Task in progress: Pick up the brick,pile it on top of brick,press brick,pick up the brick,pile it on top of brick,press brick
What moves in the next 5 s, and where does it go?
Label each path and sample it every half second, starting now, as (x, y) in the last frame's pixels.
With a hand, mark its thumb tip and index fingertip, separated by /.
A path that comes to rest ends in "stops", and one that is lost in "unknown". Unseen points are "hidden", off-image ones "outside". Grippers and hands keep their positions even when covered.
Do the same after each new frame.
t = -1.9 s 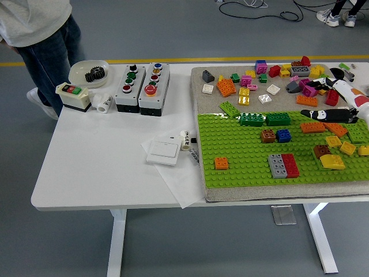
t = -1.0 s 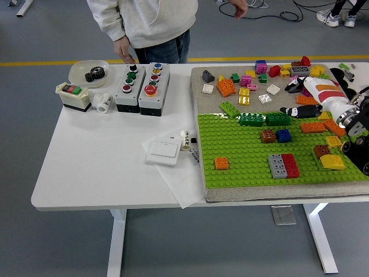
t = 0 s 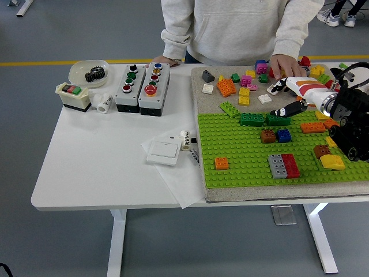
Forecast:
dark green rectangular brick: (278, 119) (278, 119) (278, 119) (278, 119) (278, 119) (279, 120) (279, 121) (280, 121) (281, 123) (281, 126) (281, 126)
brown square brick: (268, 136) (268, 136) (268, 136) (268, 136) (268, 136) (269, 138) (269, 138) (269, 138) (269, 138) (265, 141) (254, 146)
white robot hand: (270, 113)/(271, 92) (273, 118)/(274, 97) (268, 122)/(270, 104) (269, 123)/(273, 111) (269, 124)/(273, 114) (267, 122)/(271, 111) (268, 125)/(272, 113) (271, 122)/(275, 108) (273, 119)/(277, 104) (273, 121)/(277, 104) (275, 124)/(278, 107)
human hand on the left: (170, 65)/(152, 65) (172, 67)/(152, 66) (172, 67)/(152, 66) (171, 66)/(151, 66) (204, 96)/(192, 105) (214, 118)/(200, 129) (220, 120)/(206, 132) (252, 116)/(249, 129) (272, 114)/(273, 128) (269, 124)/(269, 136) (271, 136)/(275, 148)
human hand on the right: (278, 78)/(290, 80) (278, 80)/(288, 84) (275, 86)/(283, 91) (271, 98)/(282, 102) (274, 106)/(289, 109) (275, 108)/(294, 114) (275, 108)/(296, 115) (276, 108)/(297, 116) (277, 108)/(297, 117) stops

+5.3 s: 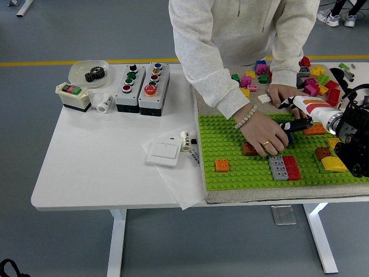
blue square brick: (285, 138) (272, 143) (266, 148) stops
white robot hand: (276, 125)/(279, 108) (275, 124)/(278, 108) (275, 124)/(278, 108) (274, 125)/(277, 109) (276, 130)/(279, 113) (277, 134)/(280, 119) (277, 135)/(282, 122) stops
human hand on the left: (283, 134)/(287, 145) (270, 134)/(272, 144) (274, 125)/(275, 137) (216, 72)/(214, 83) (168, 55)/(155, 58) (167, 66)/(142, 65) (171, 68)/(144, 66) stops

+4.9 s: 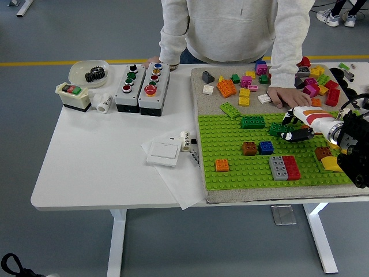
dark green rectangular brick: (281, 130) (281, 130) (281, 130) (280, 131) (278, 131) (275, 131) (271, 128) (269, 135) (277, 147) (283, 154) (284, 158)
white robot hand: (277, 134)/(283, 125) (276, 135)/(282, 125) (276, 136)/(282, 125) (275, 137)/(281, 126) (274, 137)/(280, 126) (271, 137)/(276, 126) (268, 134)/(271, 122) (268, 142)/(267, 128) (276, 154)/(273, 139) (282, 161)/(279, 147) (283, 165)/(281, 150)

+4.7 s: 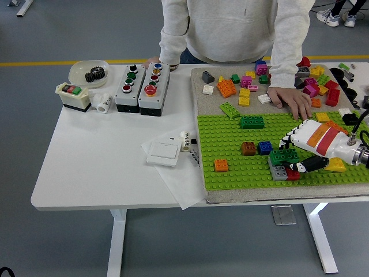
white robot hand: (283, 163)/(280, 149) (284, 166)/(281, 151) (284, 165)/(281, 151) (284, 165)/(281, 151) (284, 165)/(280, 151) (285, 166)/(279, 151) (285, 167)/(276, 150) (285, 168)/(273, 147) (288, 171)/(271, 141) (287, 163)/(274, 125) (292, 158)/(285, 124)

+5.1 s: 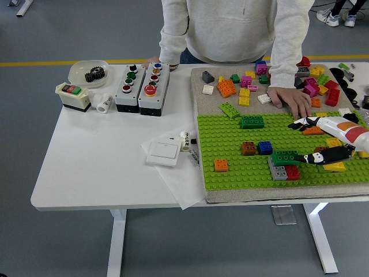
white robot hand: (293, 158)/(288, 126) (295, 173)/(287, 146) (291, 181)/(284, 156) (287, 184)/(280, 159) (287, 185)/(281, 161) (287, 185)/(281, 162) (285, 186)/(281, 164) (285, 187)/(280, 165) (285, 189)/(281, 167) (286, 189)/(281, 167) (286, 176)/(281, 154)
human hand on the left: (171, 69)/(145, 66) (171, 69)/(145, 66) (171, 69)/(145, 66) (171, 69)/(145, 66) (171, 69)/(145, 66) (171, 69)/(145, 66) (171, 69)/(145, 66) (171, 69)/(145, 66) (171, 69)/(145, 66) (171, 69)/(145, 66) (131, 53)/(124, 56)
human hand on the right: (280, 107)/(296, 119) (280, 107)/(296, 119) (280, 107)/(296, 119) (280, 107)/(296, 119) (280, 107)/(296, 119) (280, 107)/(296, 119) (277, 107)/(292, 118) (263, 105)/(268, 121) (274, 96)/(273, 101) (264, 100)/(273, 115) (235, 56)/(235, 64)

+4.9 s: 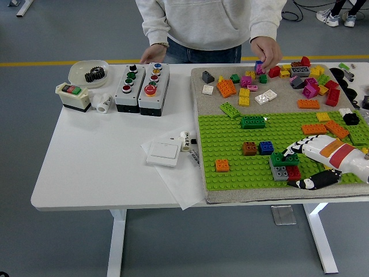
white robot hand: (287, 183)/(282, 160) (281, 148)/(280, 127) (270, 128)/(270, 106) (259, 131)/(257, 108) (253, 130)/(251, 106) (252, 129)/(252, 106) (249, 130)/(251, 109) (248, 132)/(250, 114) (249, 134)/(252, 117) (249, 133)/(253, 117) (251, 130)/(254, 116)
human hand on the left: (151, 62)/(141, 65) (52, 18)/(55, 23) outside outside outside outside outside outside (62, 1)/(67, 2) (142, 36)/(146, 44) (237, 109)/(240, 122)
human hand on the right: (262, 61)/(262, 69) (124, 38)/(130, 43) outside outside outside outside outside outside outside (152, 5)/(155, 8) (189, 9)/(191, 14)

